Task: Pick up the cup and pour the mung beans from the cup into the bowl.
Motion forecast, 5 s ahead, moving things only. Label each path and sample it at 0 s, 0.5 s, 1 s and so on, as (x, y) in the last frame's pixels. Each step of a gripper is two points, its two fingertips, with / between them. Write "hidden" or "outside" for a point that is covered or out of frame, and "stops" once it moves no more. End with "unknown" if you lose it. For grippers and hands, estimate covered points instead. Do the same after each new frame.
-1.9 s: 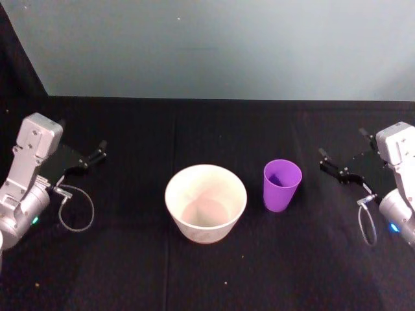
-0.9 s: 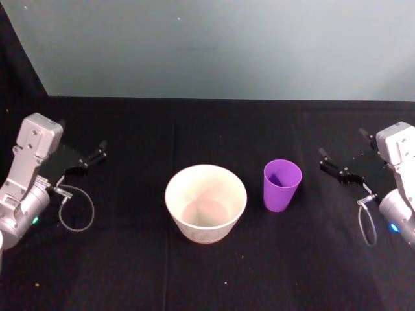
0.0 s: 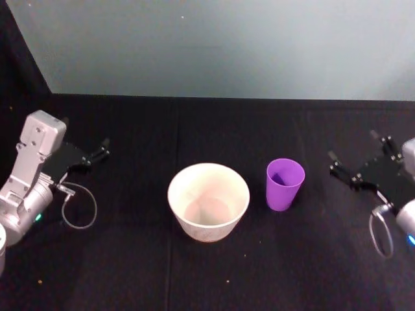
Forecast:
purple plastic cup: (281, 185) (281, 185) (281, 185) (281, 185) (281, 185) (281, 185) (281, 185) (280, 185) (280, 183) (292, 157) (315, 115)
robot's right gripper: (328, 156)/(368, 135) (312, 202)/(344, 177) (290, 208)/(318, 183) (276, 198)/(303, 173) (269, 188)/(296, 164) (262, 186)/(289, 161) (259, 185)/(286, 160) (260, 183)/(284, 161) (262, 181)/(282, 162) (272, 157)/(294, 137) (297, 104)/(323, 84)

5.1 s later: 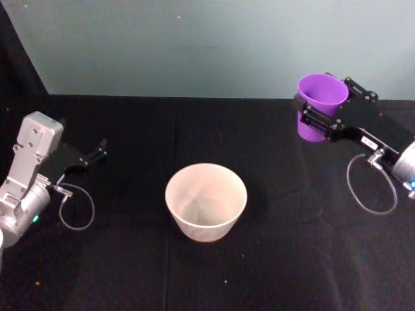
purple plastic cup: (320, 106) (321, 97) (321, 98) (321, 98) (321, 98) (323, 99) (324, 96) (324, 96) (324, 96) stops
robot's right gripper: (298, 99)/(325, 78) (299, 90)/(327, 68) stops

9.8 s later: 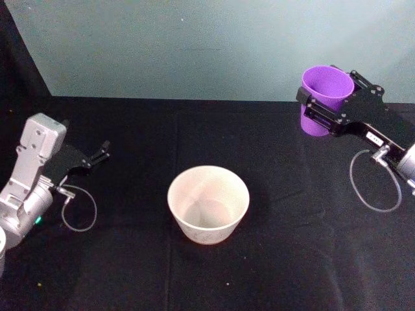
purple plastic cup: (324, 99) (324, 99) (324, 96) (323, 96) (321, 95) (320, 98) (318, 97) (315, 95) (306, 94) (281, 97) (269, 109)
robot's right gripper: (299, 90)/(326, 69) (299, 90)/(326, 69) (299, 90)/(326, 69) (299, 90)/(326, 69) (299, 90)/(326, 69) (299, 90)/(326, 69) (299, 90)/(326, 69) (299, 90)/(326, 69) (286, 82)/(312, 64) (255, 96)/(277, 75) (236, 126)/(255, 98)

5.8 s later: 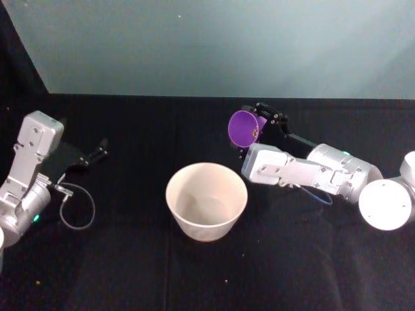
purple plastic cup: (250, 128) (251, 135) (252, 141) (253, 148) (251, 147) (249, 146) (248, 144) (249, 141) (254, 138) (278, 136) (288, 144)
green mung beans: (257, 133) (255, 141) (252, 149) (250, 157) (236, 174) (222, 190) (212, 202) (208, 207) (204, 211) stops
robot's right gripper: (233, 144)/(243, 112) (231, 149)/(237, 117) (231, 158)/(233, 128) (232, 163)/(230, 135) (232, 162)/(226, 137) (230, 162)/(221, 139) (231, 159)/(219, 139) (232, 158)/(217, 142) (236, 155)/(228, 134) (259, 148)/(272, 117) (270, 148)/(293, 125)

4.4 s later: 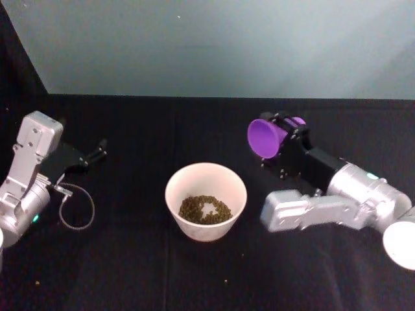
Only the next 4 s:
purple plastic cup: (275, 135) (289, 140) (284, 162) (279, 170) (275, 174) stops
robot's right gripper: (255, 150)/(264, 119) (269, 146)/(292, 121) (268, 157)/(289, 140) (258, 168)/(277, 150) (256, 170)/(280, 148) (268, 151)/(296, 128) (318, 123)/(358, 113) (344, 122)/(386, 118) (342, 122)/(385, 117)

